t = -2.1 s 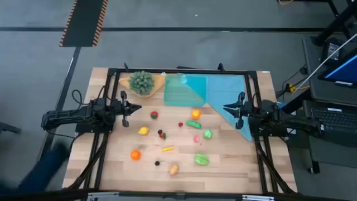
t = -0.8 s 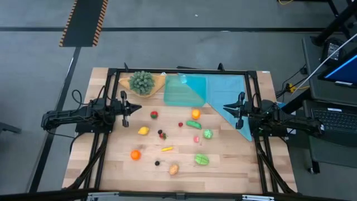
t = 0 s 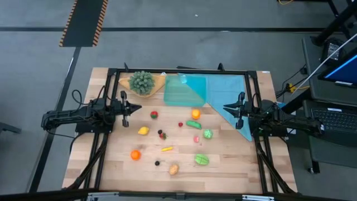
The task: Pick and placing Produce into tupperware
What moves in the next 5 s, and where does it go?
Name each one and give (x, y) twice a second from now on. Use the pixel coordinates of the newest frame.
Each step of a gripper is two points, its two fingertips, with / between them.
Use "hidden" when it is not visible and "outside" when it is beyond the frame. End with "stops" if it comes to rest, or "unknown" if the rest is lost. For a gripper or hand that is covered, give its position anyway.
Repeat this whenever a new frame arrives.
robot's left gripper: (142, 107)/(142, 107) (142, 107)/(142, 107) (142, 107)/(142, 107) (142, 107)/(142, 107) (142, 107)/(142, 107) (142, 107)/(142, 107) (142, 107)/(142, 107) (142, 105)/(142, 105) (142, 105)/(142, 105) (142, 103)/(142, 103) (148, 98)/(148, 98)

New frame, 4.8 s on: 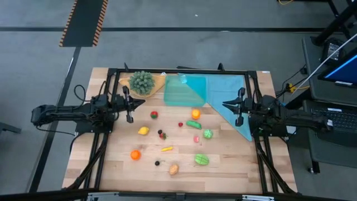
robot's left gripper: (146, 100)/(146, 100) (150, 99)/(150, 99) (151, 105)/(151, 105) (150, 98)/(151, 101) (149, 95)/(151, 102) (149, 95)/(151, 102) (149, 94)/(151, 103) (149, 94)/(151, 103) (149, 95)/(151, 103) (147, 96)/(149, 105) (147, 97)/(148, 105)
robot's right gripper: (222, 104)/(222, 103) (218, 102)/(218, 100) (217, 106)/(217, 105) (212, 108)/(213, 105) (210, 107)/(212, 96) (211, 112)/(211, 100) (212, 117)/(212, 105) (212, 121)/(212, 109) (209, 127)/(210, 115) (207, 132)/(209, 120) (206, 138)/(208, 126)

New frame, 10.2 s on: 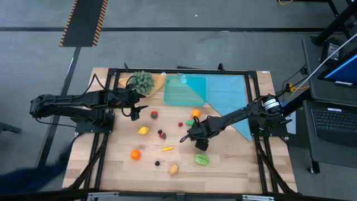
small round green cabbage: hidden hidden hidden hidden (201, 102) (200, 103) (198, 102) (198, 99) (199, 95) (197, 91) (195, 86)
robot's left gripper: (146, 97)/(148, 106) (146, 97)/(148, 106) (146, 97)/(148, 106) (146, 97)/(148, 106) (146, 97)/(148, 106) (147, 97)/(149, 105) (154, 96)/(155, 106) (154, 97)/(155, 106) (151, 89)/(154, 98) stops
robot's right gripper: (203, 139)/(206, 130) (199, 133)/(201, 126) (198, 130)/(201, 123) (196, 119)/(199, 112) (199, 107)/(202, 100) (197, 107)/(200, 99) (195, 106)/(198, 98) (195, 108)/(197, 100) (196, 101)/(198, 94) (198, 93)/(201, 87) (191, 88)/(195, 82)

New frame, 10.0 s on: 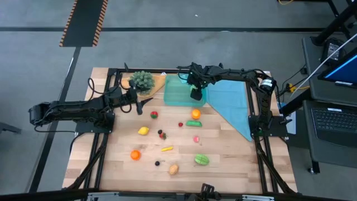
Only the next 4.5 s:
robot's left gripper: (151, 89)/(153, 98) (150, 88)/(152, 97) (147, 89)/(149, 97) (146, 91)/(148, 99) (149, 101)/(149, 110) (149, 104)/(149, 113) (148, 113)/(147, 122) (146, 121)/(146, 130) (143, 126)/(144, 135) (142, 127)/(144, 136)
robot's right gripper: (194, 92)/(197, 85) (192, 91)/(195, 83) (191, 82)/(194, 74) (197, 97)/(200, 87) (199, 111)/(200, 102) (199, 112)/(200, 103) (199, 116)/(200, 106) (199, 121)/(199, 111) stops

